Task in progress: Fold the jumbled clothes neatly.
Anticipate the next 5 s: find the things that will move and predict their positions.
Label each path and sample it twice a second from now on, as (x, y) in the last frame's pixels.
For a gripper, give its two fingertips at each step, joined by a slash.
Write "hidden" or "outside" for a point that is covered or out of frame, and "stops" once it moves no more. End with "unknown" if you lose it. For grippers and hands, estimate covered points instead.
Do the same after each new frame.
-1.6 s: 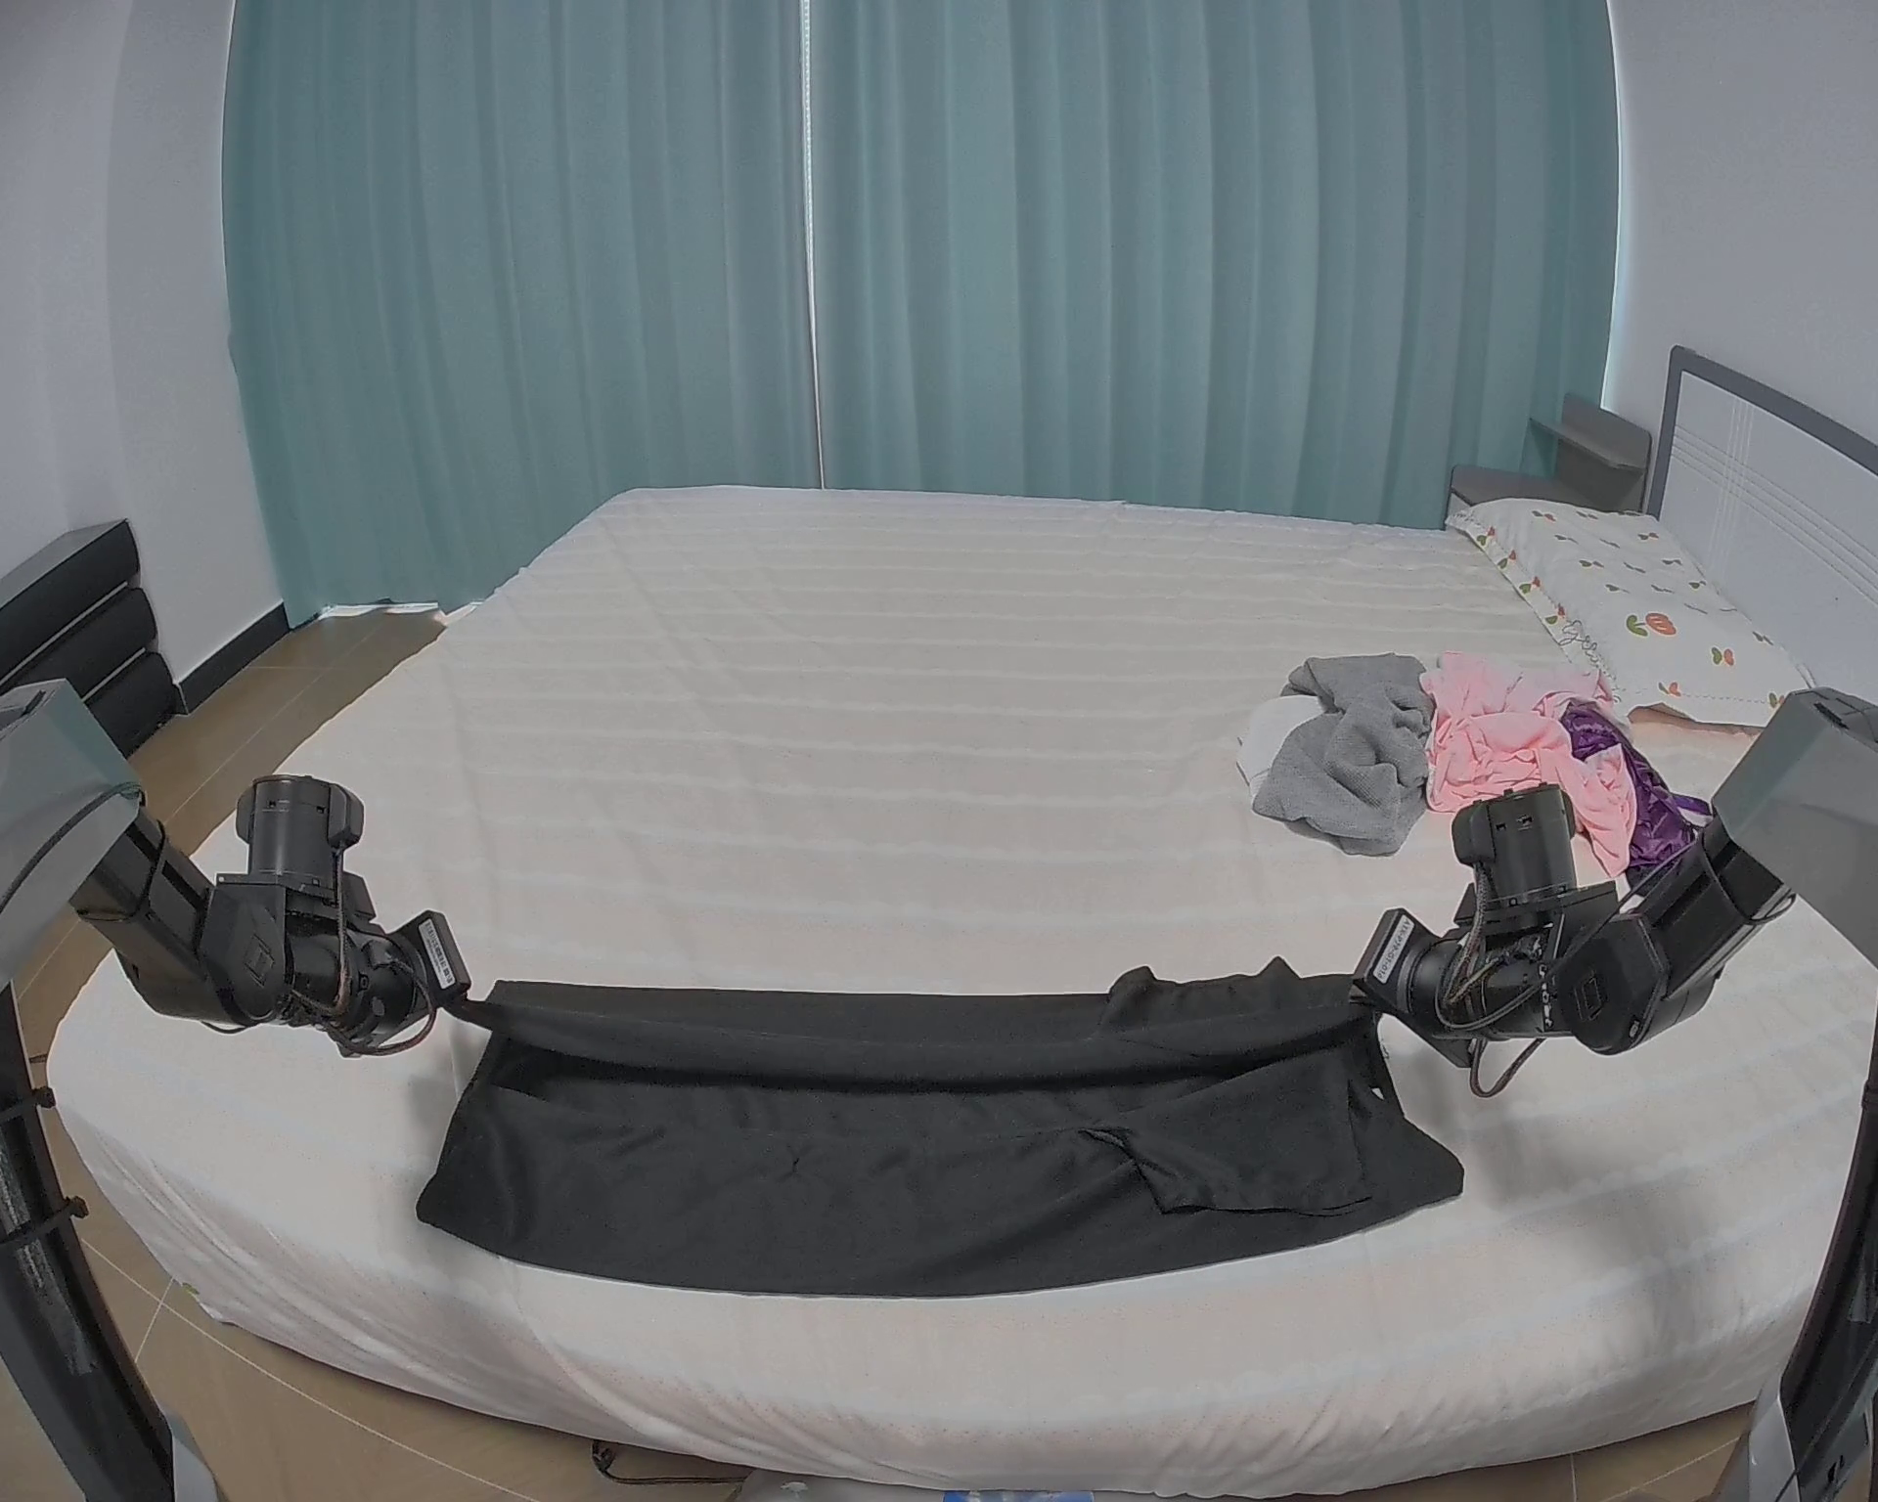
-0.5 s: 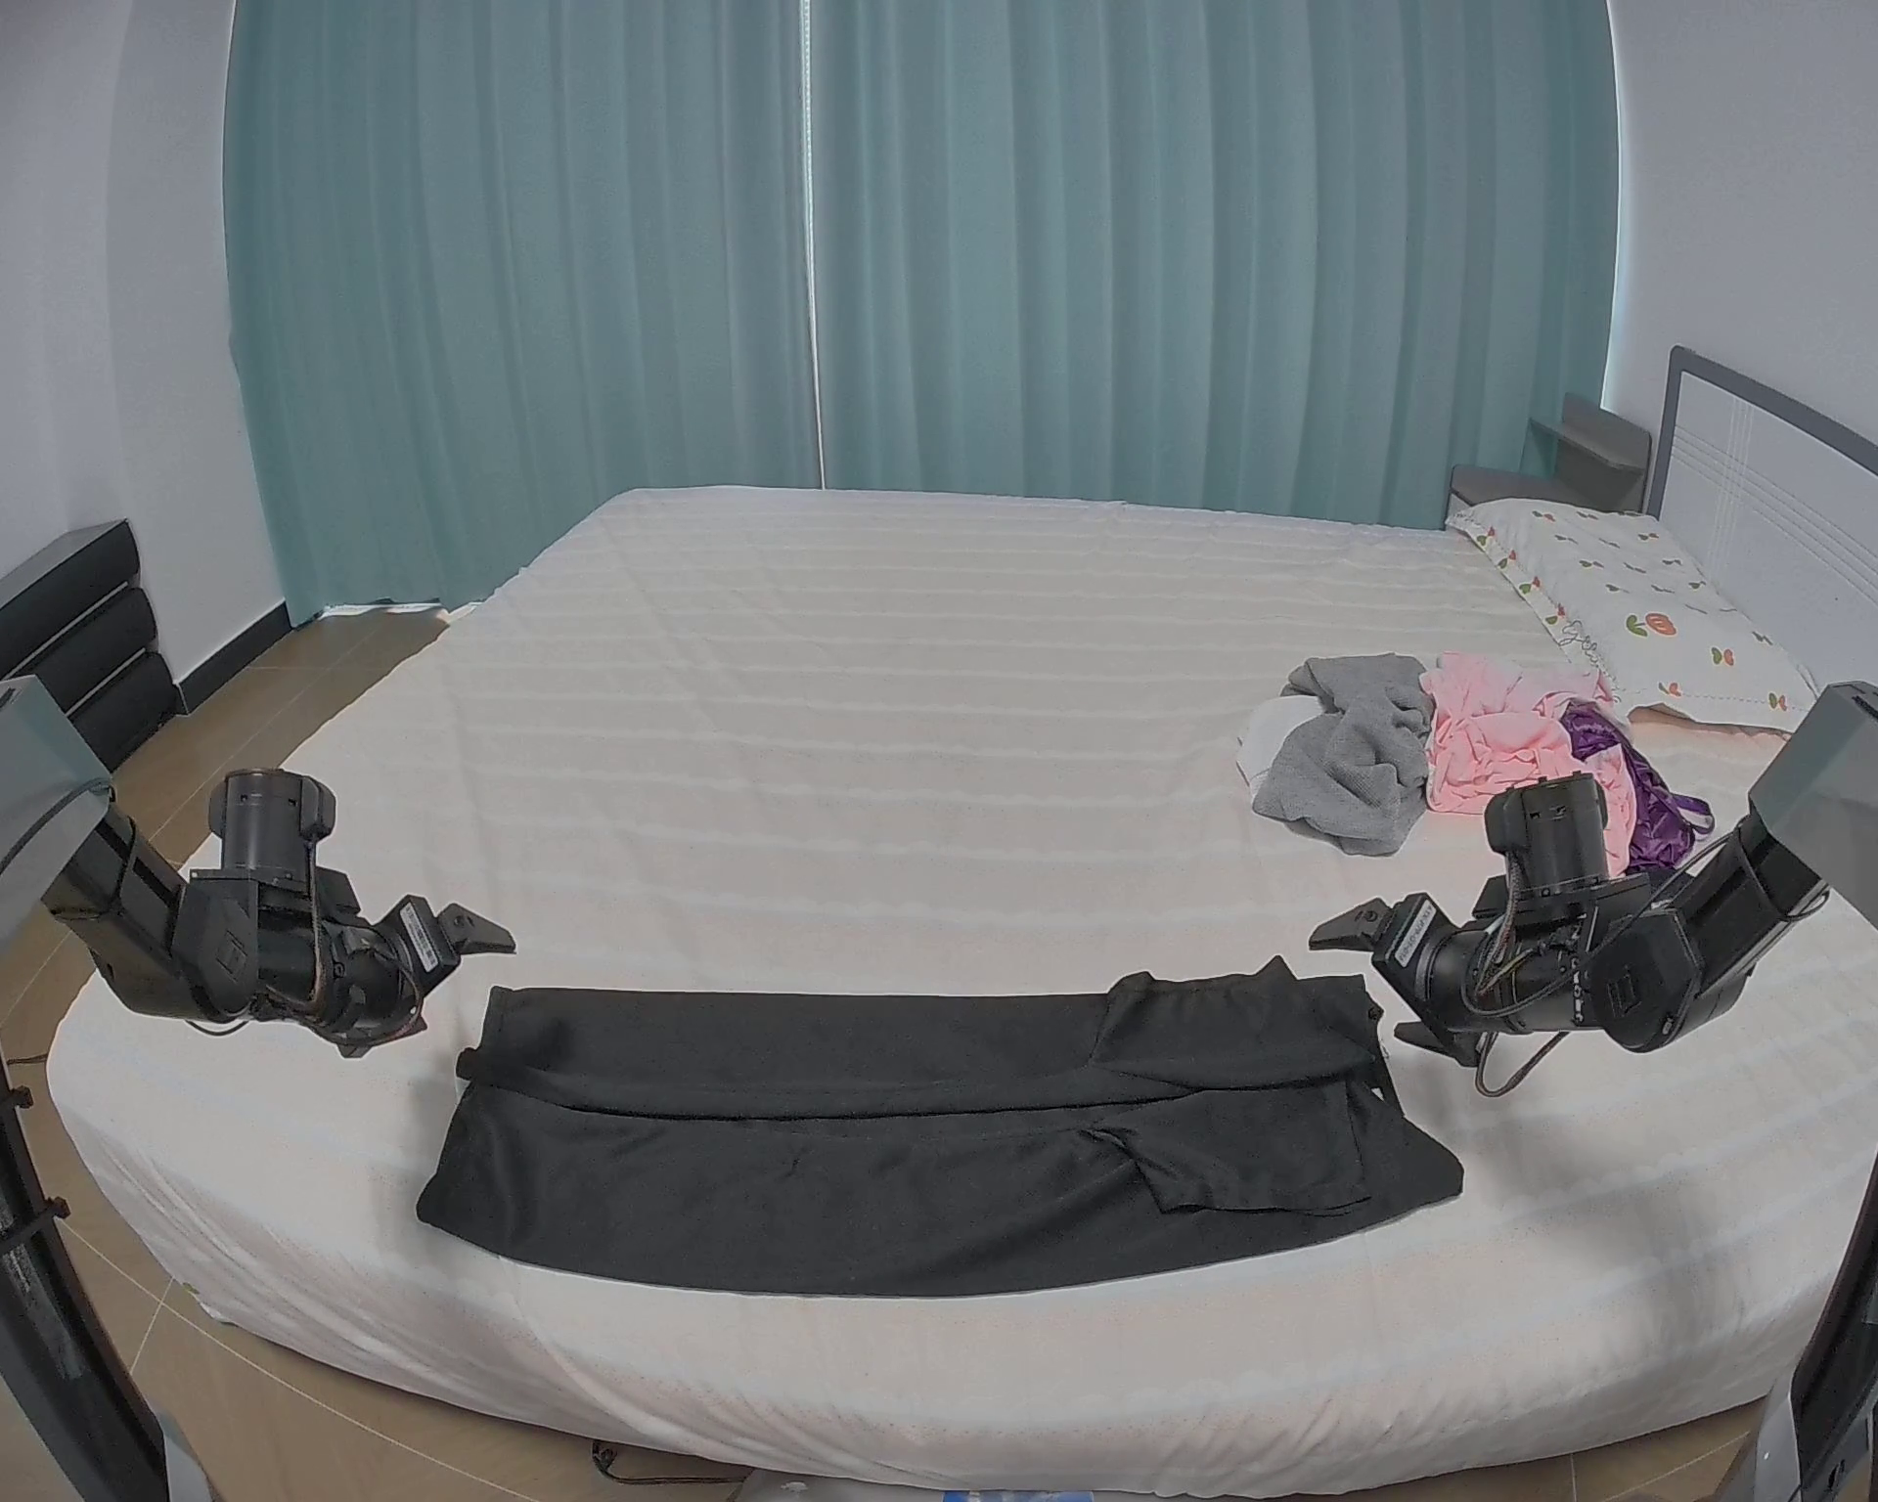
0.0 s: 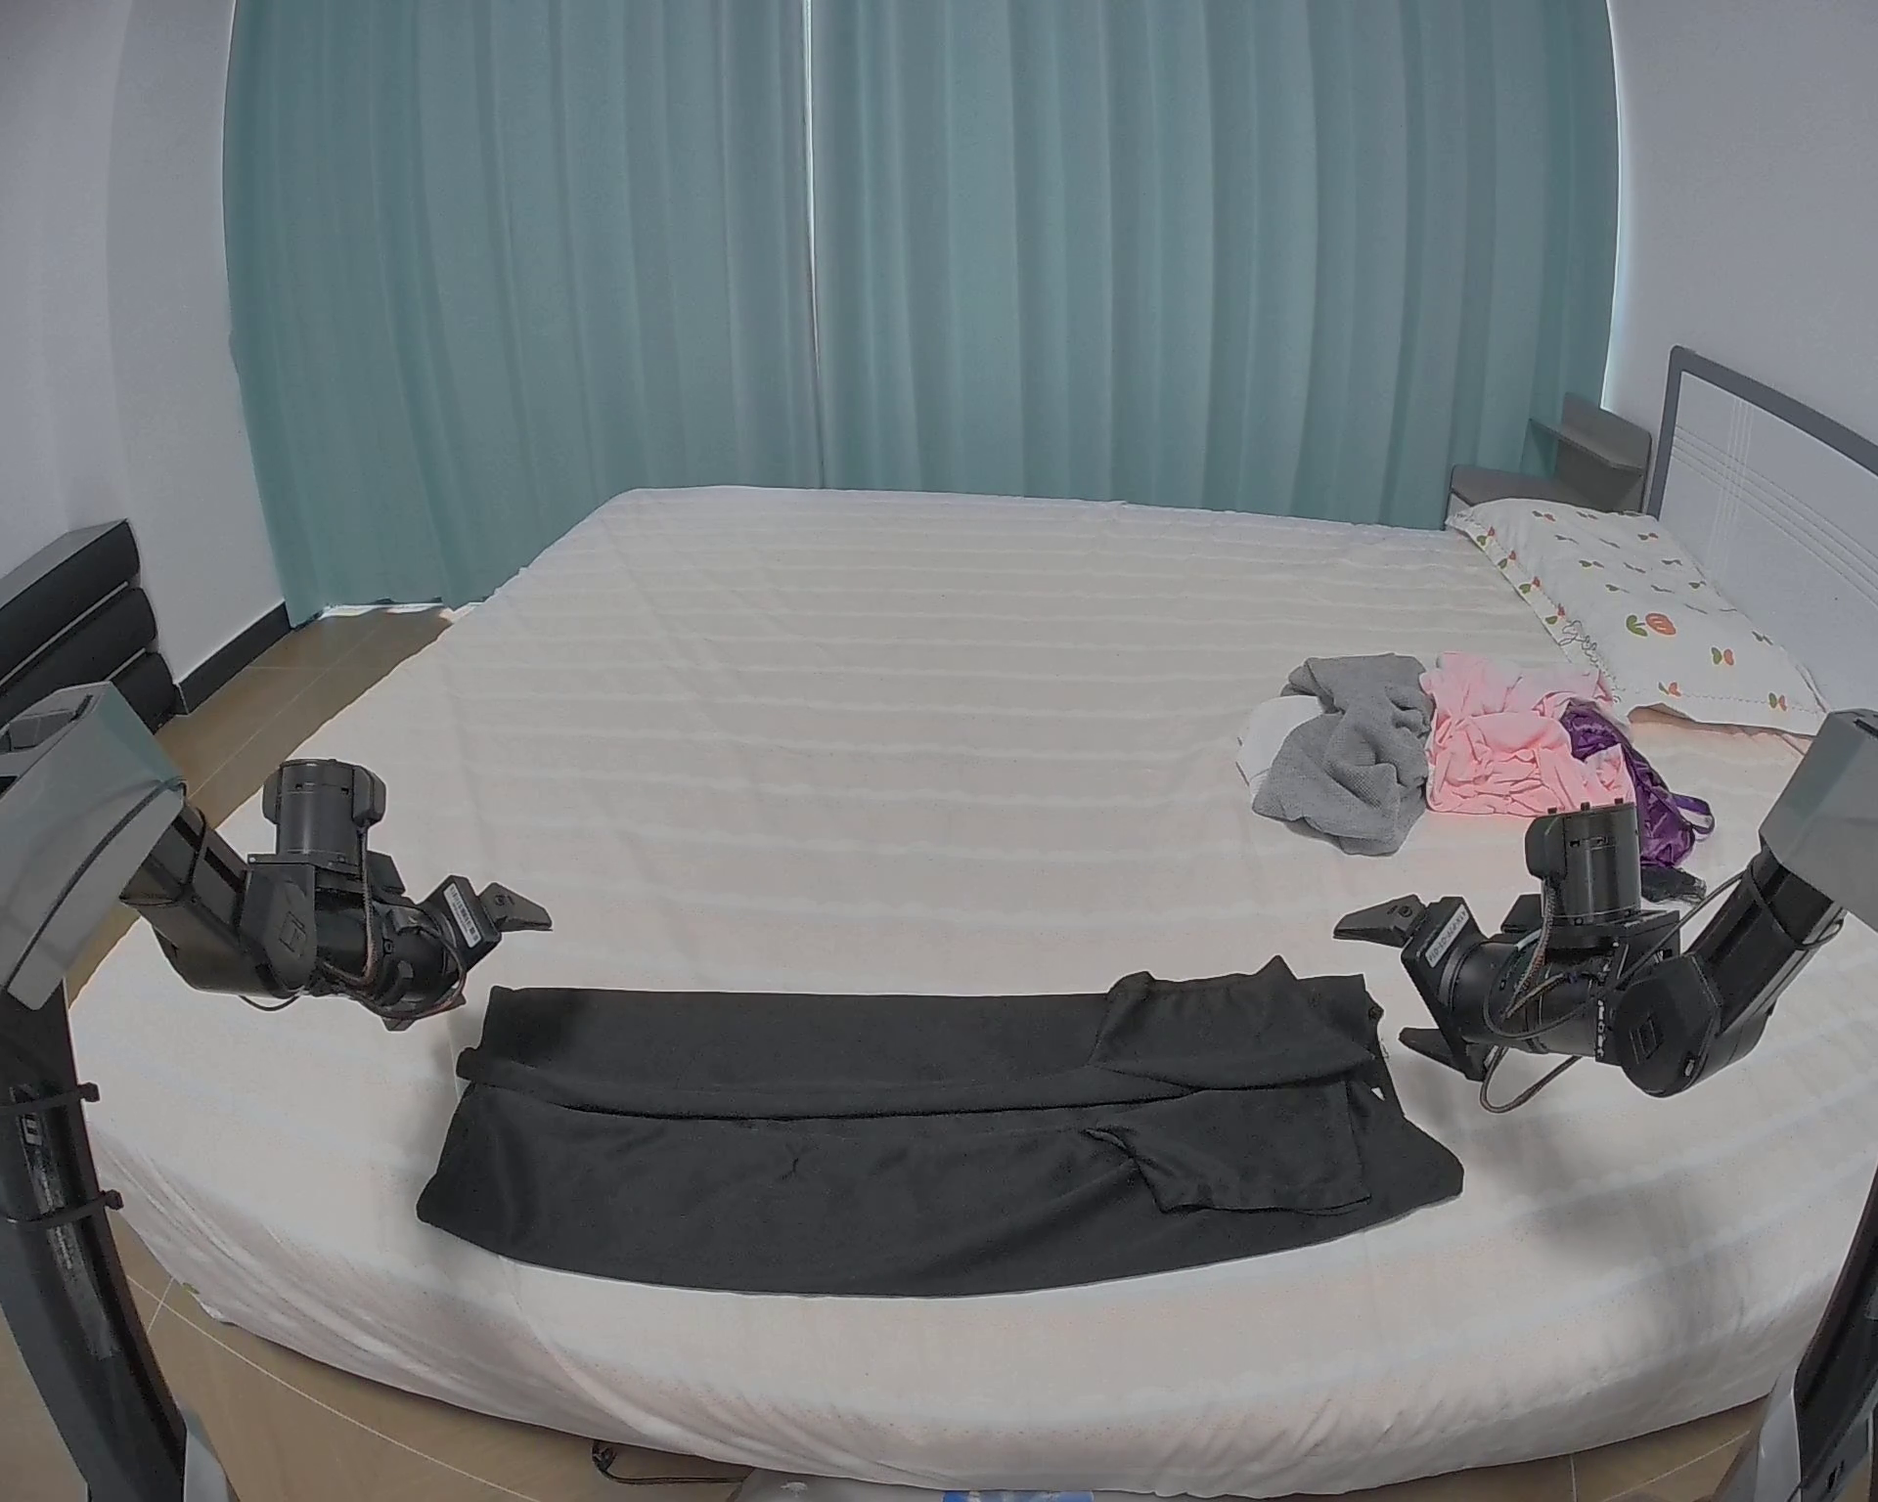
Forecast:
black T-shirt: (936, 1135) (936, 1135) (936, 1134) (936, 1132) (936, 1132) (936, 1118) (936, 1053) stops
robot's left gripper: (460, 993)/(543, 920) (512, 991)/(528, 978) (504, 980)/(508, 976) (495, 982)/(508, 969) (454, 1001)/(531, 924) (452, 992)/(528, 911) (452, 993)/(529, 913) (477, 985)/(565, 923) (493, 981)/(597, 950) (504, 1009)/(609, 980) (551, 1031)/(573, 1026)
robot's right gripper: (1346, 932)/(1407, 1034) (1345, 953)/(1407, 1054) (1347, 961)/(1410, 1061) (1347, 962)/(1409, 1062) (1350, 961)/(1412, 1061) (1353, 962)/(1415, 1063) (1352, 964)/(1414, 1065) (1350, 970)/(1412, 1070) (1345, 975)/(1408, 1075) stops

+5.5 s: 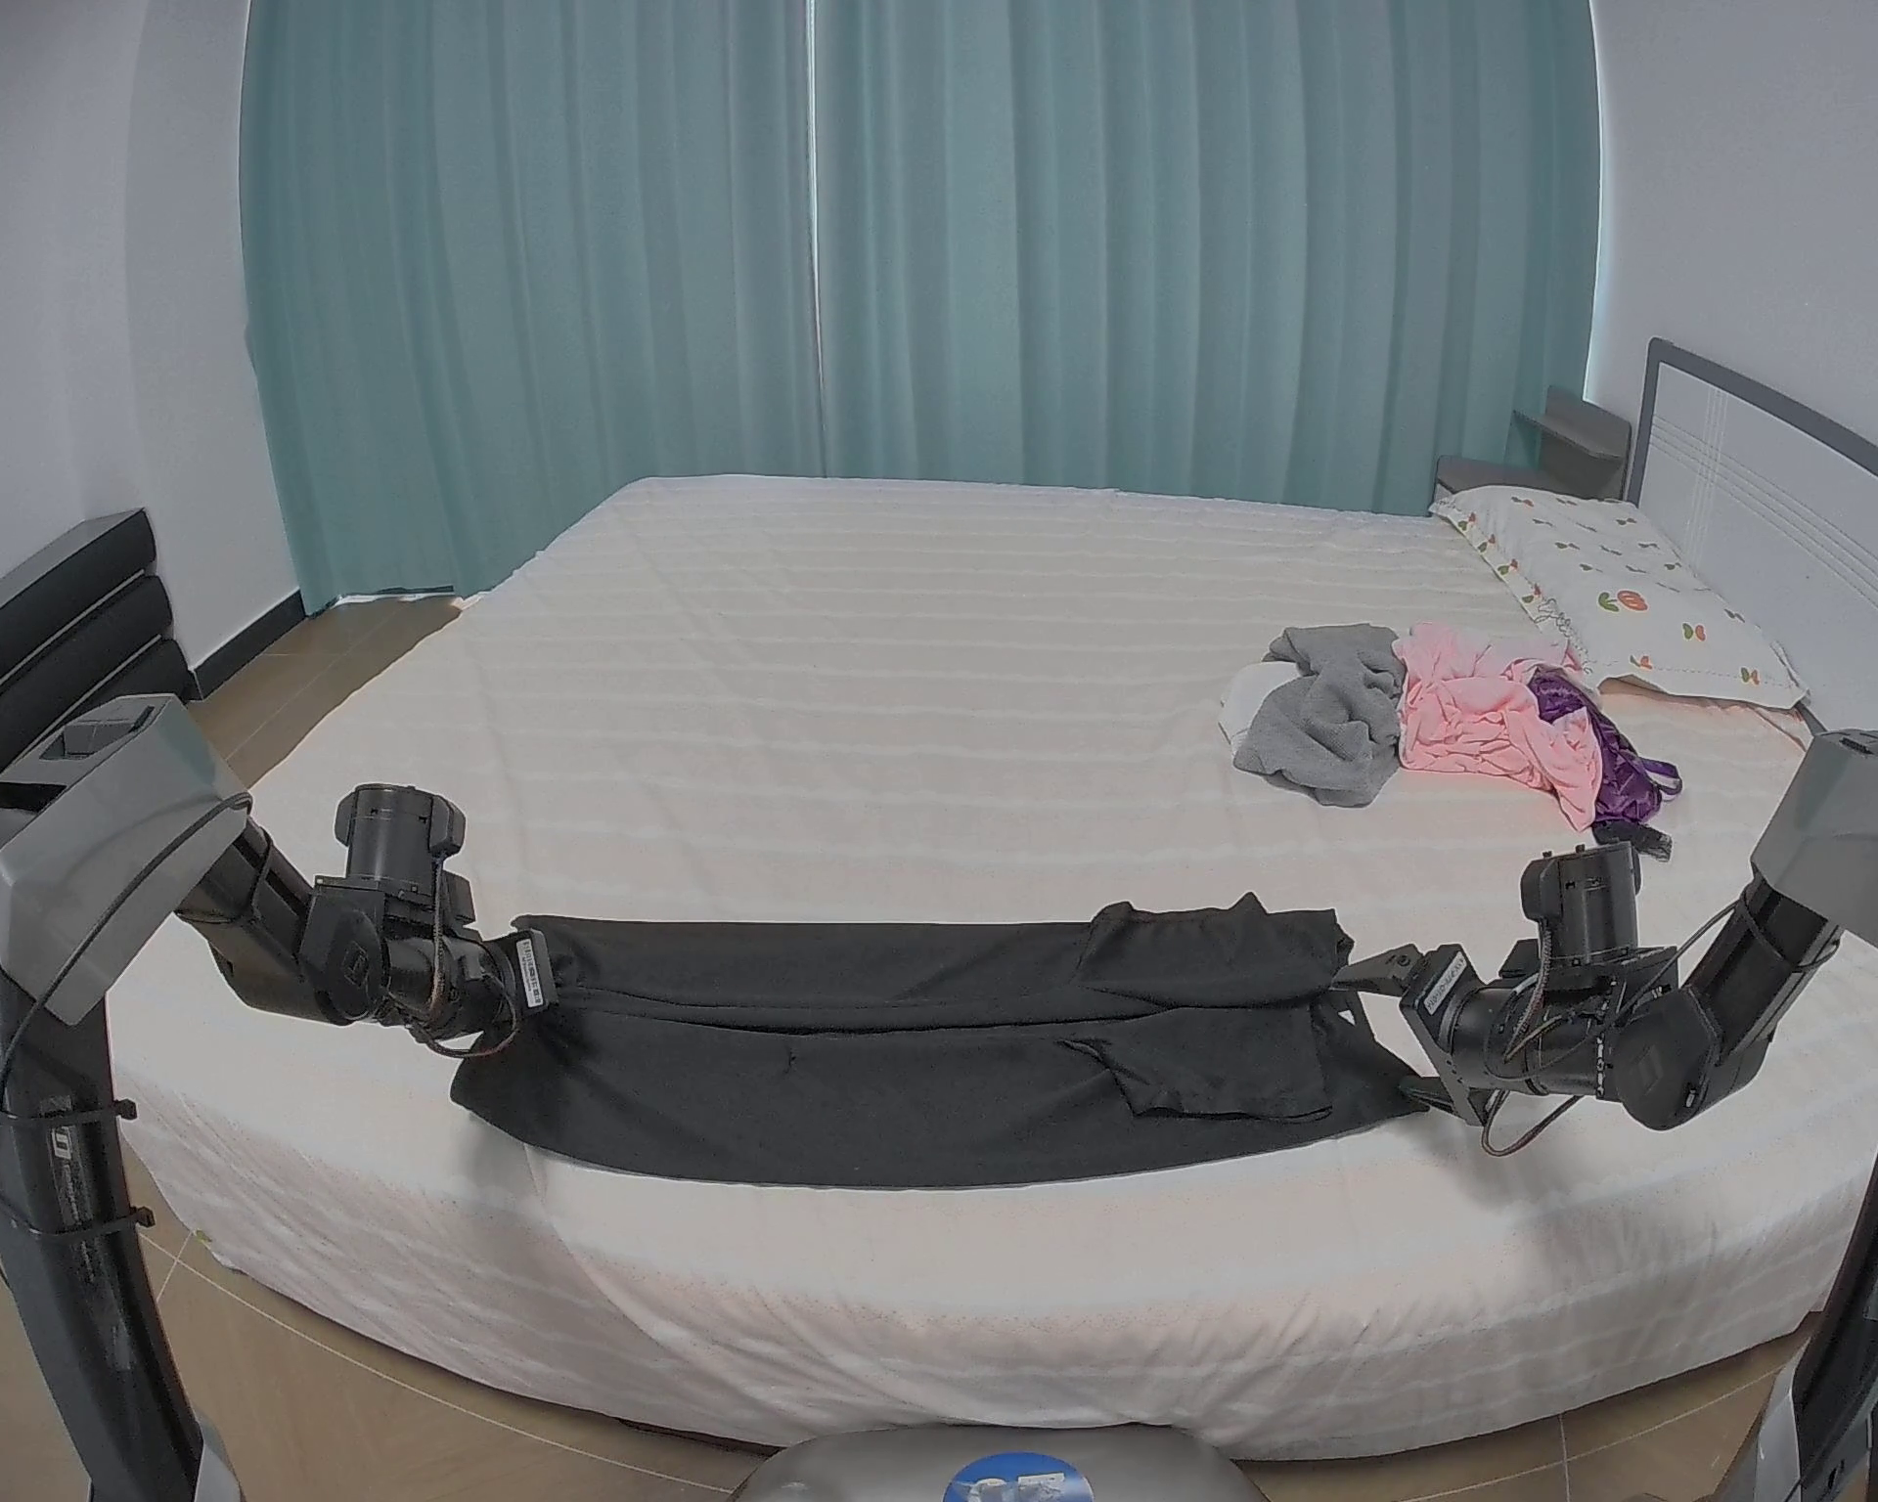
black T-shirt: (930, 1047) (930, 1047) (930, 1014) (911, 1004) (869, 1001) (820, 1005) (770, 1011) (731, 1015) (731, 1015) (731, 1015) (750, 1015)
robot's left gripper: (533, 996)/(542, 993) (536, 992)/(544, 989) (545, 955)/(553, 952) (574, 933)/(582, 929) (625, 900)/(633, 896) (723, 876)/(733, 873) (814, 887)/(825, 884) (795, 928)/(926, 886) (683, 894)/(798, 819) (585, 941)/(684, 849) (595, 985)/(680, 882)
robot's right gripper: (1343, 984)/(1407, 1083) (1344, 982)/(1408, 1081) (1344, 983)/(1408, 1082) (1344, 982)/(1408, 1081) (1342, 982)/(1406, 1081) (1339, 982)/(1404, 1081) (1332, 987)/(1397, 1085) (1329, 989)/(1394, 1087) (1328, 991)/(1394, 1089) (1311, 989)/(1379, 1086) (1283, 963)/(1356, 1060)

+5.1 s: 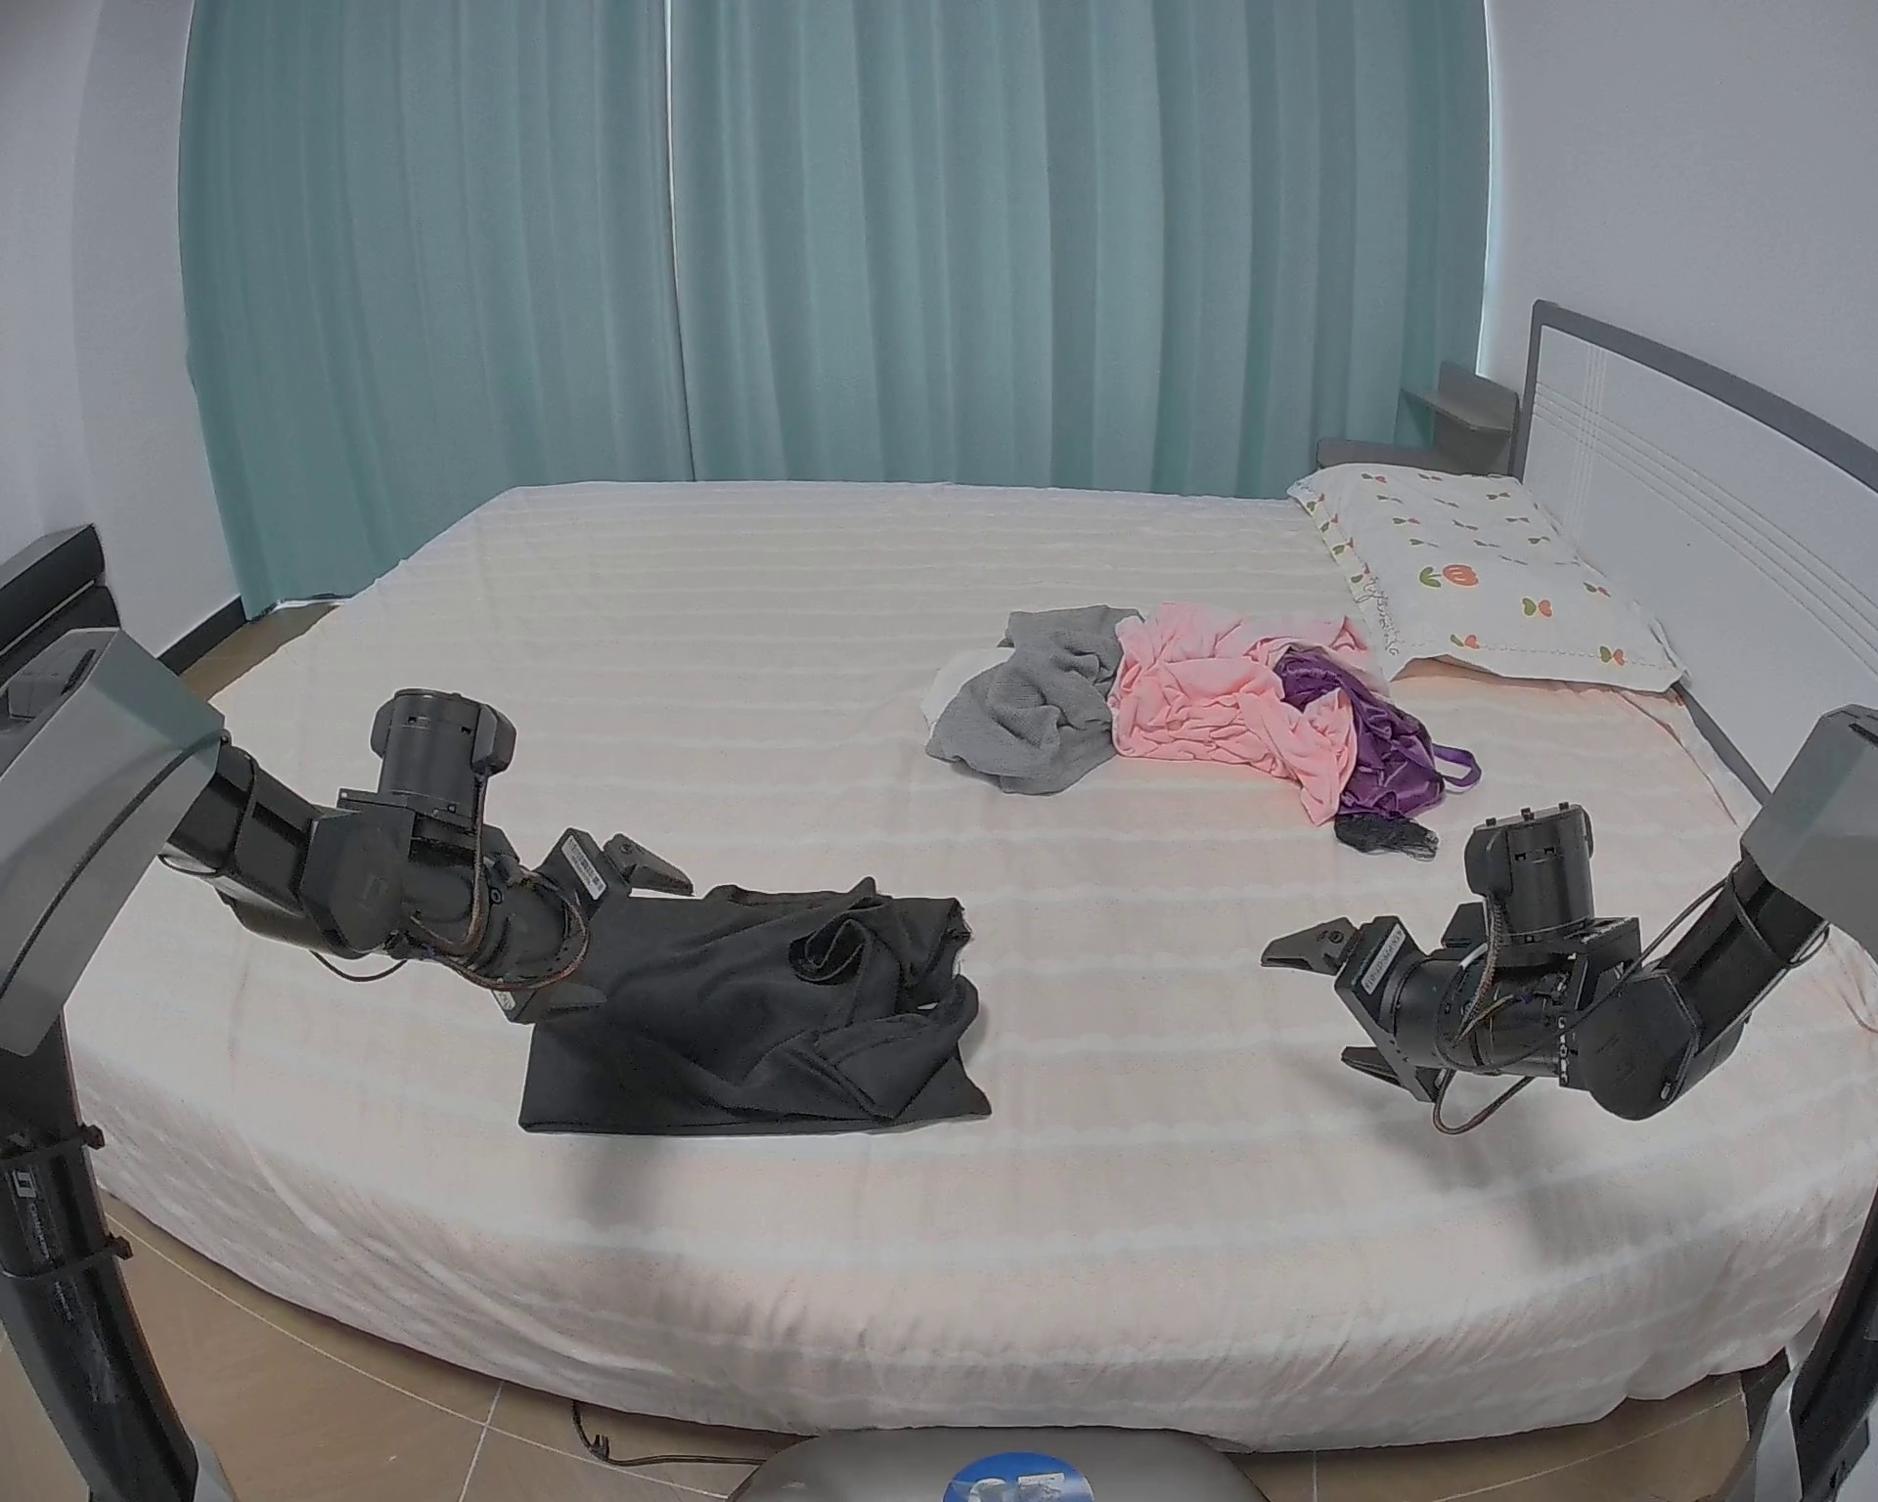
black T-shirt: (754, 1015) (882, 1019) (1005, 1025) (1086, 1030) (1125, 1033) (1128, 1033) (1130, 1033) (1132, 1046) (1137, 1074) (1142, 1091) (1146, 1091)
robot's left gripper: (600, 992)/(683, 887) (601, 1007)/(681, 902) (602, 1018)/(683, 914) (602, 1022)/(683, 918) (602, 1023)/(683, 920) stops
robot's right gripper: (1272, 958)/(1348, 1054) (1198, 981)/(1303, 1057) (1148, 1025)/(1273, 1070) (1192, 1041)/(1329, 1052) (1267, 1037)/(1396, 1051) (1349, 1055)/(1471, 1078) (1398, 997)/(1505, 1048) (1320, 954)/(1423, 1028) (1173, 981)/(1285, 1052) (1142, 968)/(1248, 1038) (1226, 873)/(1317, 949)

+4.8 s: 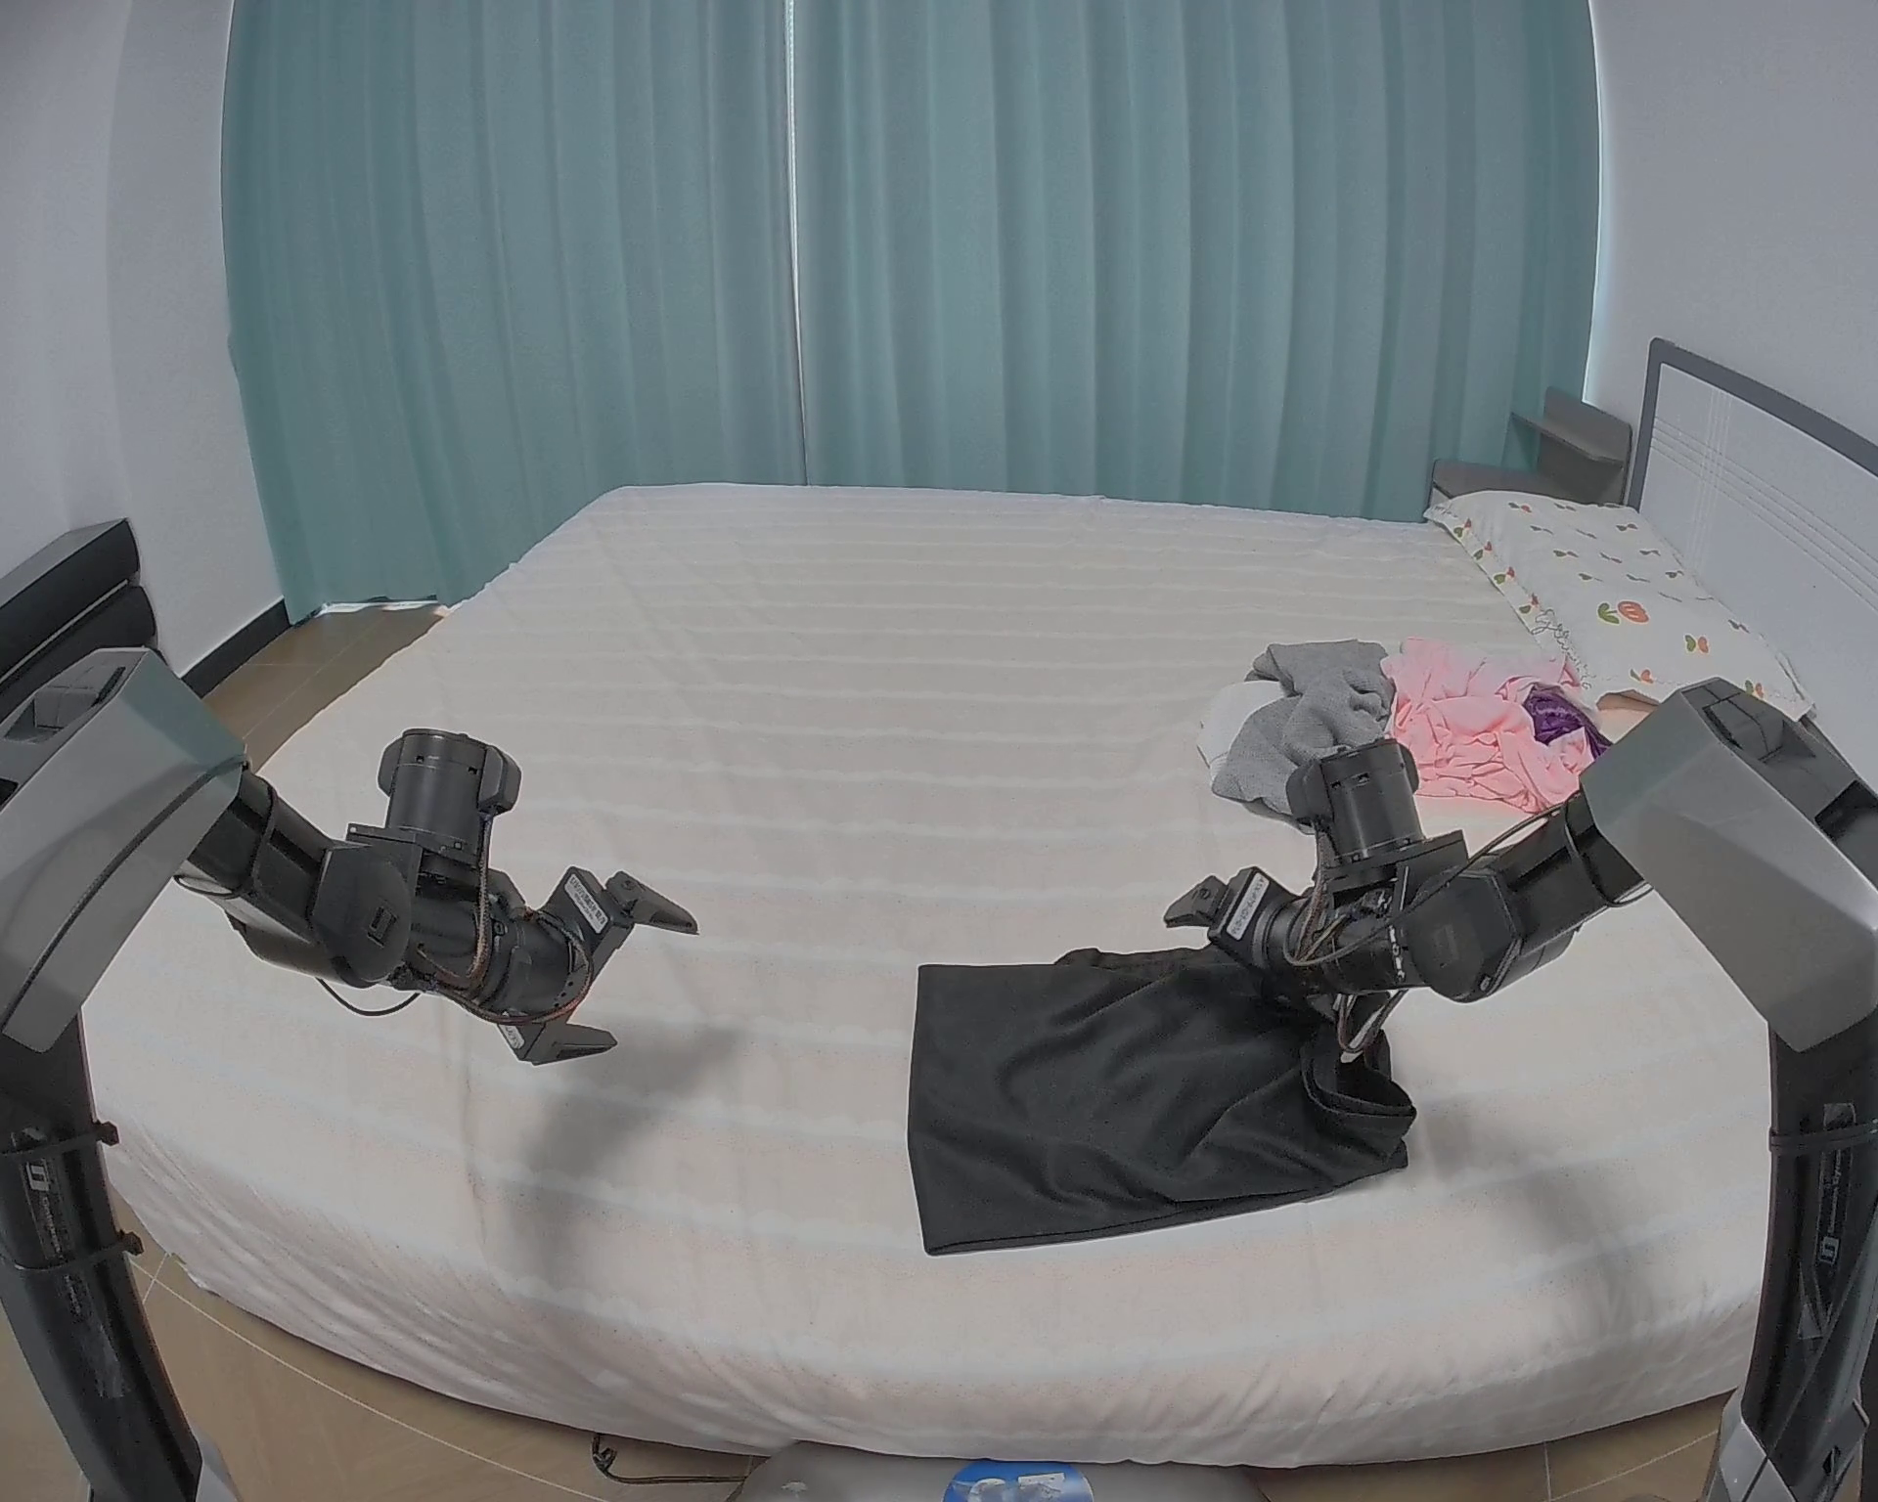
robot's left gripper: (611, 1034)/(689, 926) (612, 1035)/(689, 927) (645, 1007)/(726, 899) (748, 987)/(841, 889) (840, 995)/(936, 908) (888, 1003)/(985, 920) (926, 967)/(934, 960) (861, 946)/(867, 941) (854, 961)/(884, 934) (775, 1022)/(871, 932) (732, 1032)/(814, 920)
robot's right gripper: (1180, 920)/(1278, 993) (1272, 855)/(1357, 934) (1279, 889)/(1364, 966) (1328, 940)/(1332, 944) (1326, 913)/(1331, 917) (1323, 916)/(1327, 920) (1324, 920)/(1329, 924) (1318, 906)/(1322, 910) (1284, 900)/(1322, 940) (1282, 935)/(1362, 1004) (1319, 1020)/(1403, 1069)

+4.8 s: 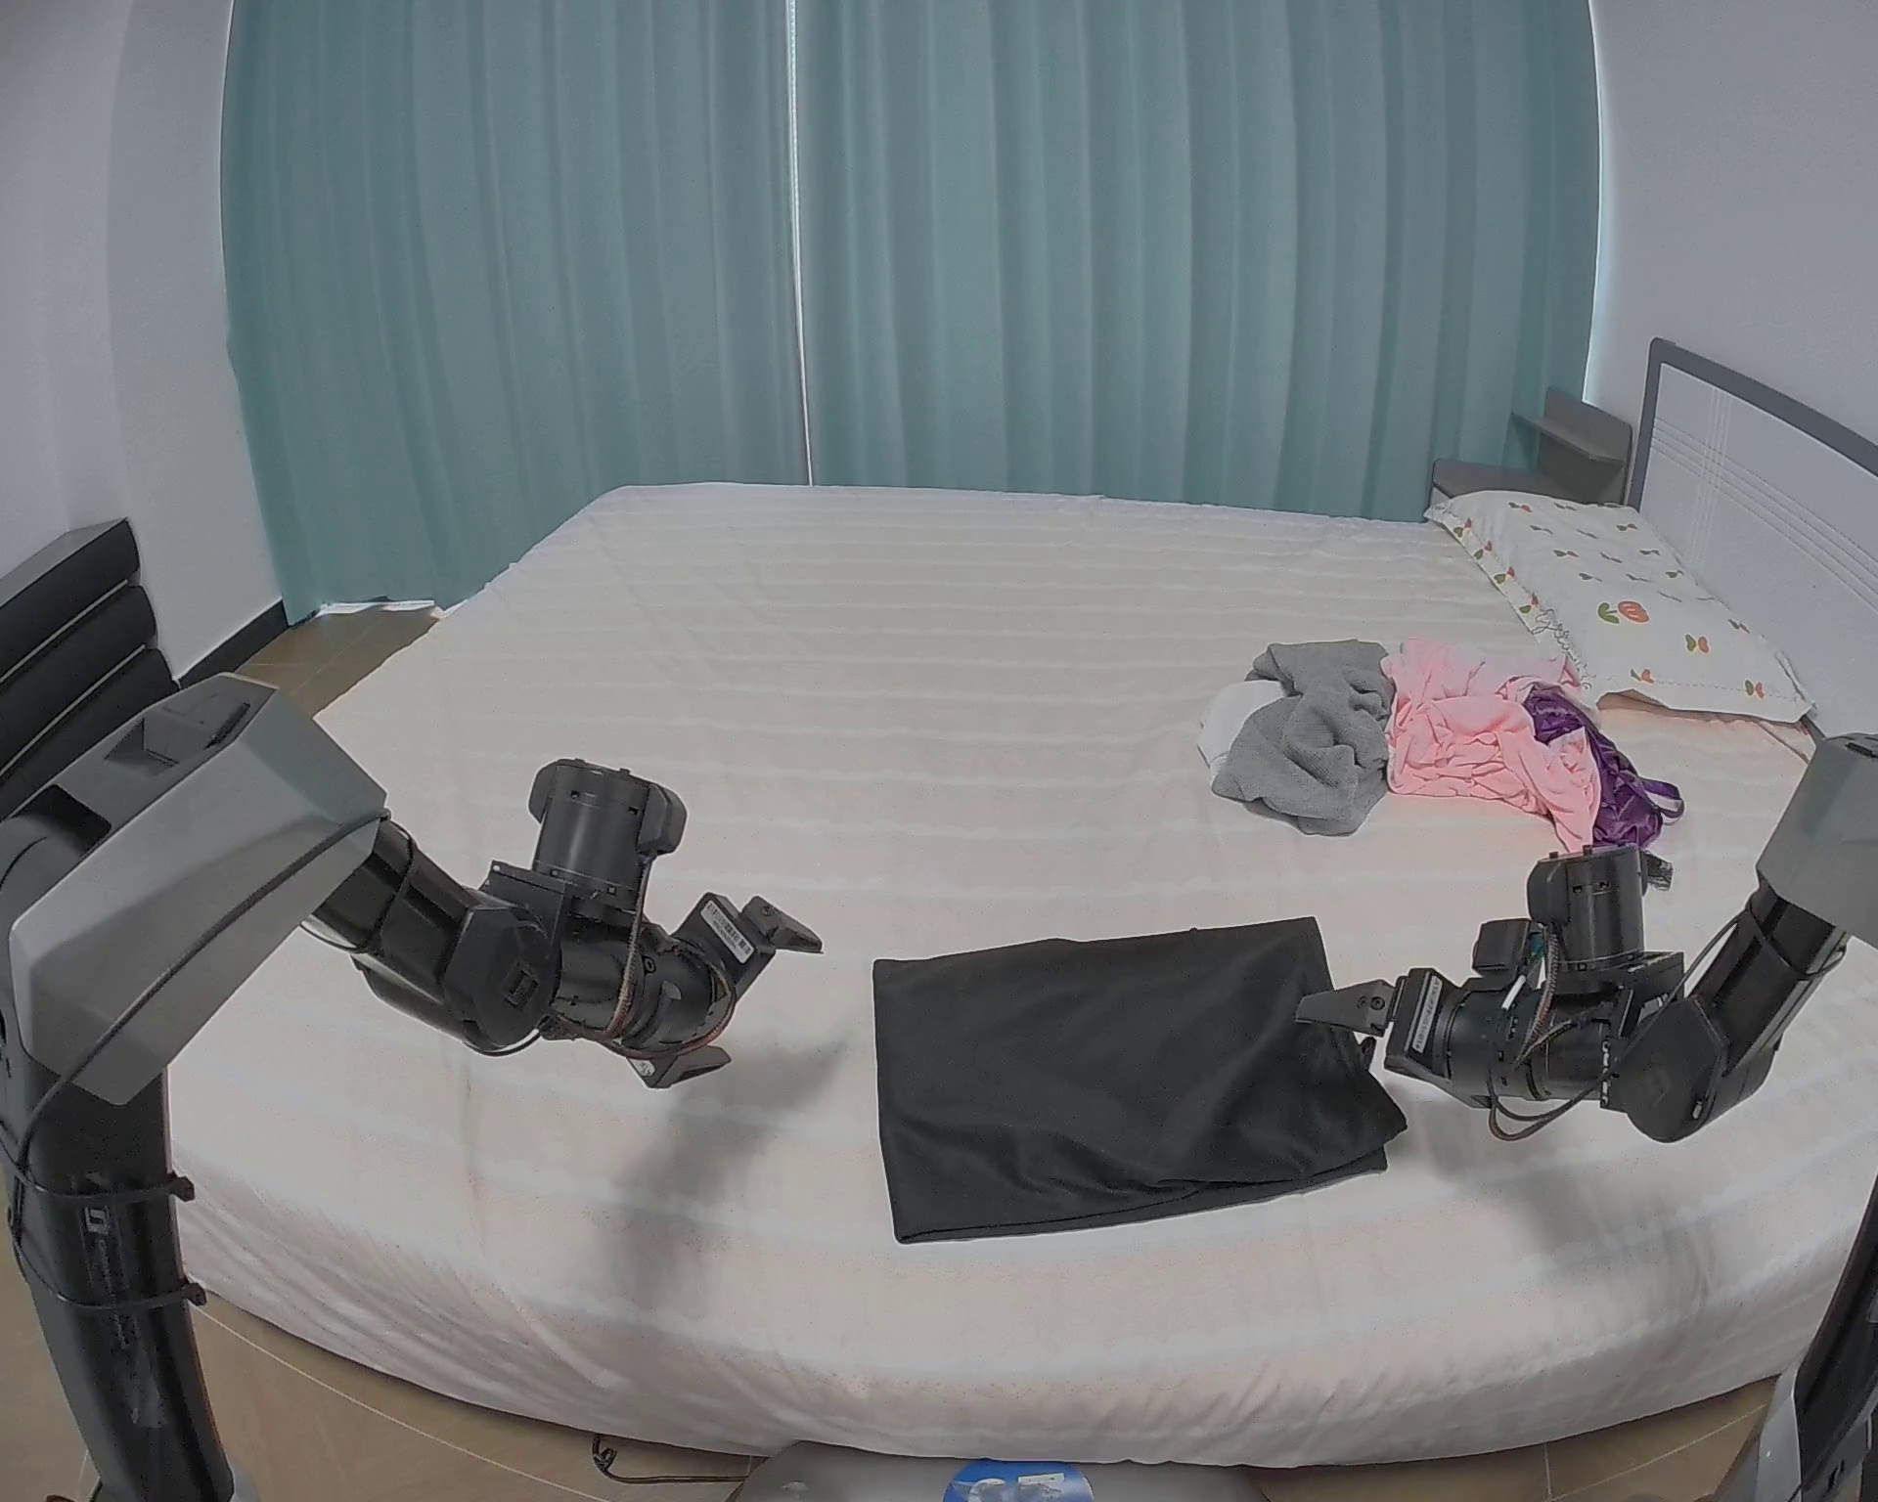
robot's left gripper: (727, 1052)/(815, 946) (732, 1037)/(813, 926) (738, 1047)/(819, 938) (738, 1051)/(820, 943) (747, 1066)/(832, 959) (815, 1175)/(929, 1092) (877, 1203)/(1006, 1131) (925, 1203)/(934, 1198) (888, 1209)/(896, 1205) (862, 1220)/(912, 1194) (835, 1078)/(950, 989)
robot's right gripper: (1306, 1012)/(1390, 1062) (1318, 1038)/(1403, 1087) (1294, 1060)/(1382, 1104) (1333, 1092)/(1367, 1107) (1403, 1094)/(1408, 1096) (1411, 1094)/(1415, 1096) (1405, 1098)/(1409, 1100) (1402, 1094)/(1407, 1096) (1403, 1101)/(1408, 1103) (1382, 1127)/(1401, 1134) (1311, 1005)/(1398, 1053)

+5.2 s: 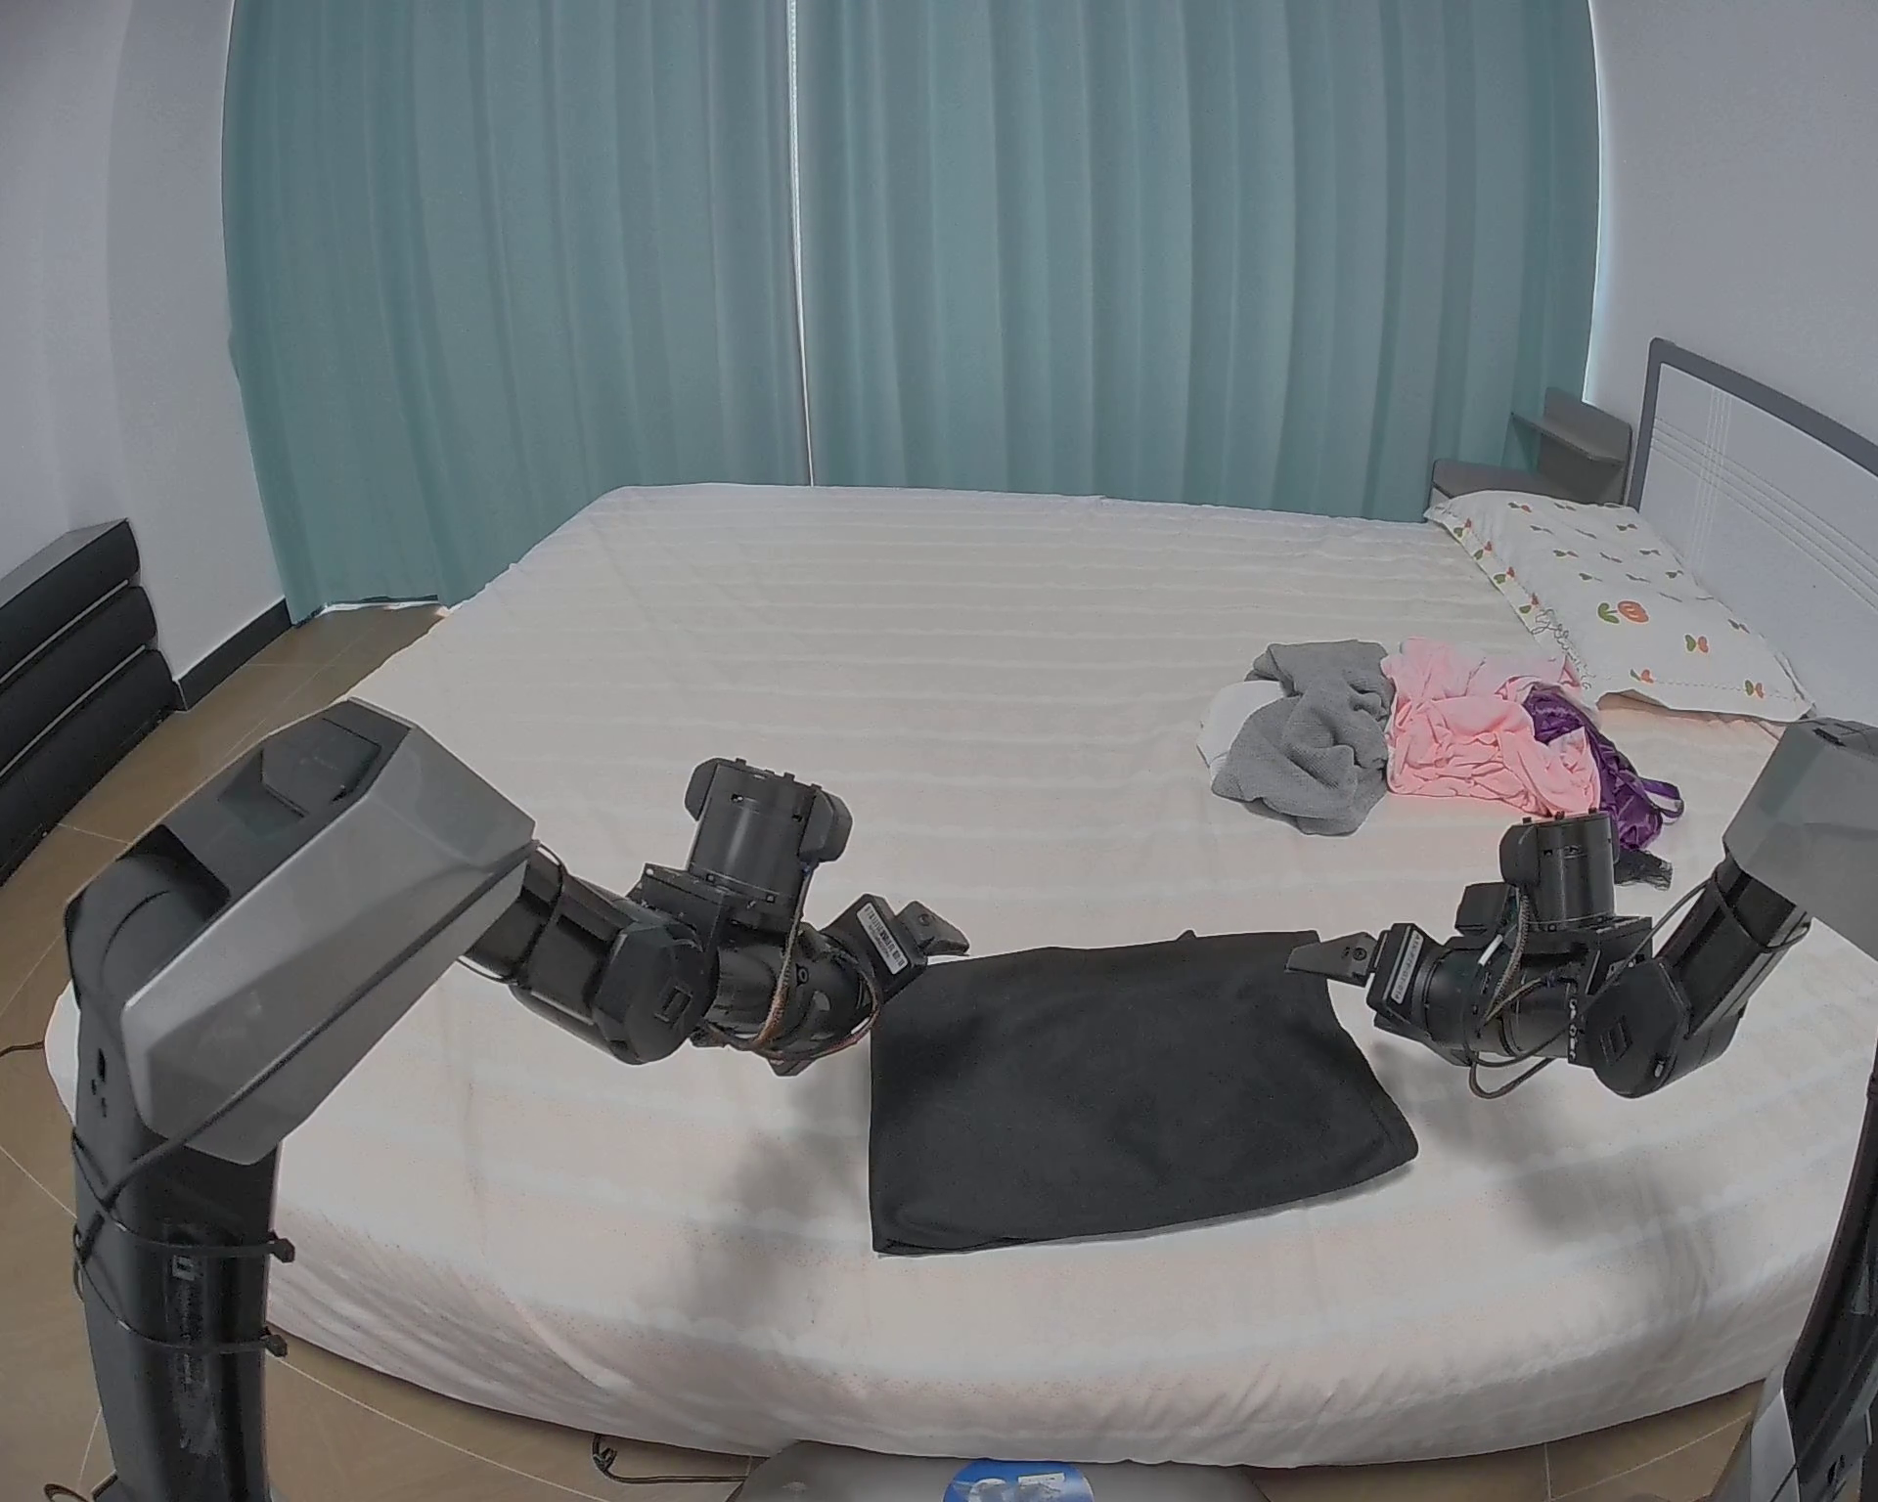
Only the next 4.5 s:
robot's left gripper: (850, 1032)/(957, 945) (844, 1001)/(943, 922) (888, 969)/(895, 963) (864, 947)/(870, 942) (867, 933)/(873, 928) (817, 961)/(911, 880) (805, 1058)/(910, 977) (821, 1062)/(936, 991) (845, 1070)/(958, 1006) (881, 1077)/(957, 1037)
robot's right gripper: (1296, 965)/(1379, 1021) (1274, 938)/(1352, 1001) (1259, 916)/(1319, 972) (1295, 935)/(1299, 940) (1299, 933)/(1303, 937) (1289, 897)/(1350, 983) (1325, 951)/(1385, 1039) (1335, 986)/(1397, 1076) (1324, 1002)/(1388, 1090) (1324, 1004)/(1388, 1092)

